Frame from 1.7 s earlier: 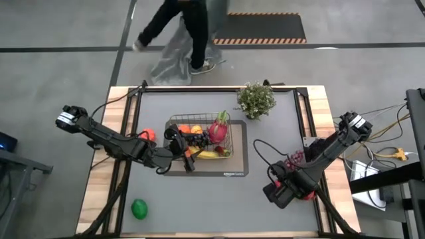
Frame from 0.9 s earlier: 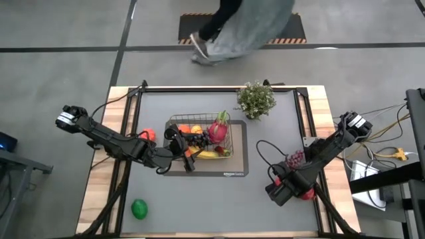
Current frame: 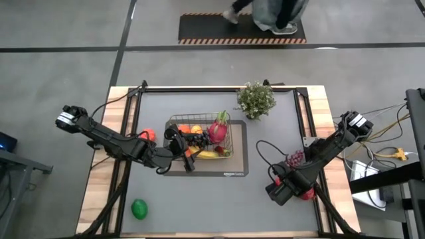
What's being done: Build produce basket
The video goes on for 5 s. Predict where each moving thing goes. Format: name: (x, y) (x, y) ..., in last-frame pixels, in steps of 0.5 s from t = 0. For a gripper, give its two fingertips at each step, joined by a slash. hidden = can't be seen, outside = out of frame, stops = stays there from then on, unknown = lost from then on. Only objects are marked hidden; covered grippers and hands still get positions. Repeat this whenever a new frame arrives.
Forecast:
bright red pomegranate: (282, 181) (272, 182) (256, 173) (236, 157) (221, 145) (212, 142) (211, 145) stops
robot's left gripper: (198, 134)/(204, 147) (197, 133)/(203, 147) (196, 142)/(202, 156) (194, 143)/(199, 157) (188, 137)/(193, 152) stops
robot's right gripper: (278, 189)/(289, 183) (275, 188)/(285, 179) (256, 179)/(263, 167) (237, 162)/(242, 149) (222, 150)/(226, 137) (214, 146)/(216, 133) (216, 149)/(214, 136) (216, 151)/(214, 137) (215, 151)/(213, 135) (213, 146)/(212, 132) (211, 142)/(211, 140)

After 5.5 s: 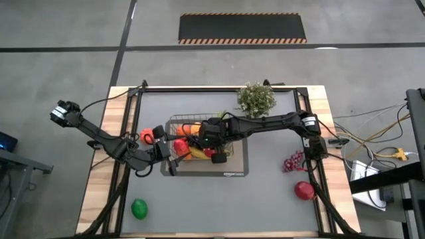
orange-red bumpy fruit: (147, 136) (147, 136) (147, 136) (147, 136) (147, 136) (147, 136) (147, 136) (147, 136) hidden (170, 120) hidden
robot's left gripper: (186, 137)/(191, 151) (186, 137)/(191, 151) (178, 128)/(186, 139) (150, 114)/(161, 119) (141, 123)/(153, 127) (140, 127)/(153, 131) (141, 131)/(154, 135) (142, 131)/(153, 134) (149, 120)/(160, 124) (166, 114)/(174, 122) (190, 129)/(195, 140)
robot's right gripper: (210, 143)/(210, 143) (211, 139)/(211, 139) (227, 153)/(227, 152) (238, 162)/(238, 161) stops

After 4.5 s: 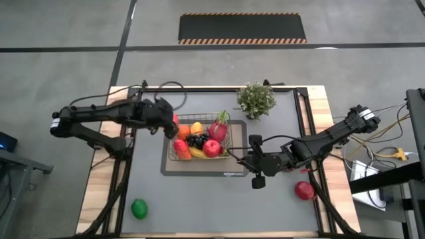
orange-red bumpy fruit: (170, 120) hidden hidden hidden hidden hidden hidden hidden hidden (187, 127) (187, 127)
robot's left gripper: (166, 114)/(174, 122) (190, 129)/(195, 140) (190, 120)/(196, 130) (187, 119)/(194, 129) (187, 120)/(193, 129) (186, 119)/(194, 130) (184, 121)/(193, 133) (190, 128)/(197, 142) (198, 142)/(203, 158) stops
robot's right gripper: (237, 162)/(237, 161) (237, 162)/(237, 161) (237, 162)/(237, 161) (238, 162)/(238, 161) (238, 162)/(238, 162) (238, 162)/(238, 162) (249, 161)/(249, 161) (268, 160)/(268, 160) (284, 164)/(289, 159) (289, 164)/(296, 158) (289, 165)/(292, 162)

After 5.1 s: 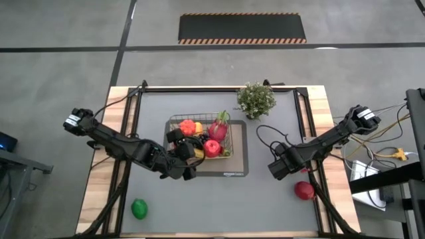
robot's right gripper: (289, 165)/(291, 163) (286, 165)/(287, 164) (289, 164)/(295, 159) (290, 168)/(296, 163) (289, 170)/(290, 168) (284, 167)/(284, 167) (290, 172)/(292, 170) (288, 172)/(297, 164) (288, 169)/(296, 164) (289, 167)/(292, 164) (264, 165)/(265, 163)

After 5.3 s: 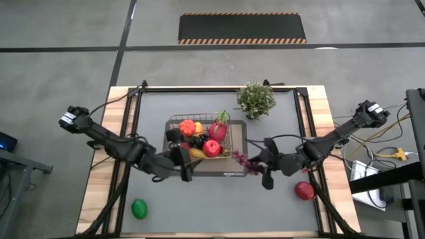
red grape bunch: (246, 163) (220, 147) (209, 133) (205, 130) stops
robot's left gripper: (199, 139)/(204, 156) (194, 134)/(200, 153) (186, 129)/(192, 147) (186, 129)/(192, 148) (188, 133)/(194, 151) (194, 149)/(198, 165) (196, 160)/(201, 174) (176, 201)/(184, 213) (138, 217)/(153, 224) (134, 209)/(150, 212) (132, 208)/(147, 210)
robot's right gripper: (247, 166)/(248, 162) (222, 152)/(223, 147) (205, 134)/(206, 131) (200, 130)/(202, 126) (201, 133)/(206, 123) (219, 150)/(223, 139) (233, 174)/(234, 163) (236, 175)/(237, 164) stops

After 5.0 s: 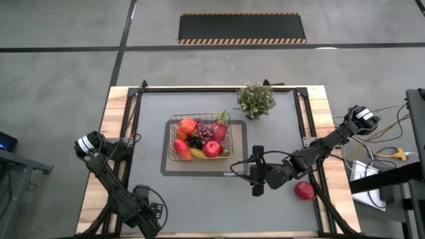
green avocado: hidden hidden (153, 209) (171, 198) (192, 173) (199, 155) (196, 153) (194, 151) (193, 152) (193, 152) hidden
robot's left gripper: (132, 208)/(147, 210) (131, 208)/(144, 210) (133, 208)/(144, 211) (166, 193)/(175, 200) (194, 173)/(196, 185) (200, 144)/(199, 156) (196, 138)/(194, 149) (196, 139)/(194, 149) (196, 139)/(194, 149) (196, 138)/(193, 151) (200, 143)/(196, 158)
robot's right gripper: (238, 174)/(238, 163) (238, 174)/(238, 163) (238, 174)/(238, 163) (239, 174)/(240, 163) (244, 184)/(244, 174) (246, 188)/(245, 177) (246, 188)/(245, 177) (246, 188)/(245, 177) (246, 188)/(245, 177) (246, 188)/(245, 177) (247, 198)/(246, 187)

